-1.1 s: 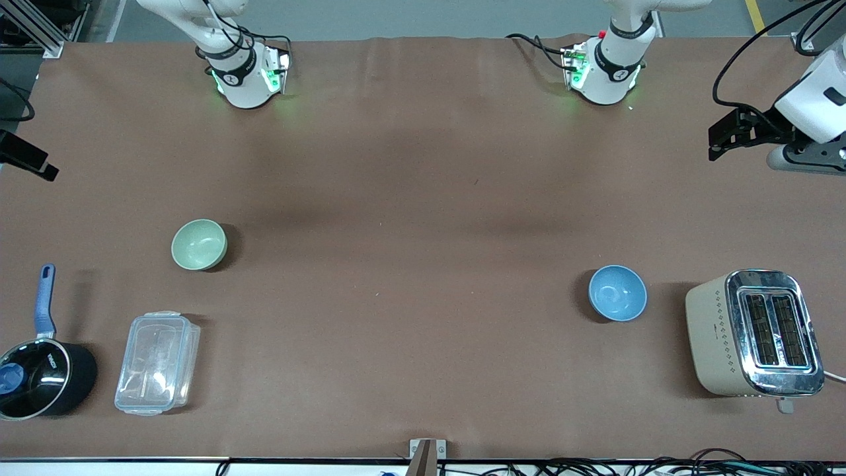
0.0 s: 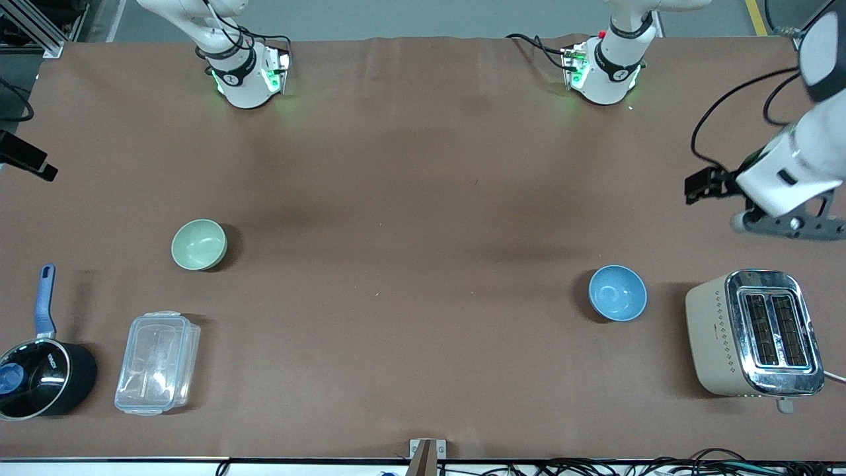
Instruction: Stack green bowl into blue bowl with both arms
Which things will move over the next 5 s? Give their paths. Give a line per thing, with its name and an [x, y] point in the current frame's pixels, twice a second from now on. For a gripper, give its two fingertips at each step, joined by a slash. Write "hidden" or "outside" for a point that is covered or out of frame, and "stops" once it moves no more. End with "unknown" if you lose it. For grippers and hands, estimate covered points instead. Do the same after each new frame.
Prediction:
green bowl: [198, 245] [198, 245] [198, 245] [197, 245] [195, 246] [193, 247] [198, 248] [214, 251] [230, 253] [308, 250] [387, 247]
blue bowl: [617, 292] [617, 292] [617, 292] [614, 293] [607, 294] [600, 295] [568, 289] [502, 271] [435, 254] [424, 251] [424, 251]
robot's left gripper: [690, 200]/[744, 206] [653, 251]/[699, 257] [622, 281]/[663, 288] [605, 290]/[642, 297] [619, 295]/[657, 301] [626, 298]/[640, 300] [594, 304]/[596, 305] [506, 277]/[508, 277] [451, 255]/[453, 255] [439, 267]/[460, 268] [548, 271]/[596, 268]
robot's right gripper: outside/[52, 176] [25, 197]/[76, 206] [104, 232]/[143, 236] [145, 238]/[179, 242] [159, 244]/[181, 246] [169, 244]/[171, 244] [147, 242]/[150, 242] [144, 246]/[146, 247] [192, 249]/[194, 249] [272, 239]/[275, 240] [368, 238]/[370, 239]

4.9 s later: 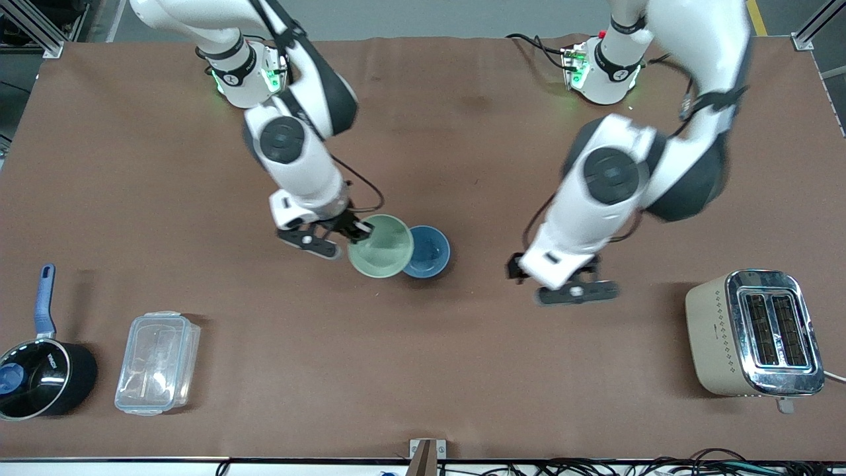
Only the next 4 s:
green bowl: [379, 246] [417, 251] stops
robot's left gripper: [519, 279]/[564, 275] [628, 245]/[683, 245] [693, 188]/[752, 194] [701, 154]/[759, 159] [697, 152]/[754, 157] stops
robot's right gripper: [351, 237]/[353, 238] [391, 240]/[393, 241] [396, 237]/[398, 237] [393, 236]/[395, 237] [383, 236]/[403, 245] [267, 234]/[306, 253] [104, 203]/[149, 225] outside/[20, 173] outside/[49, 169]

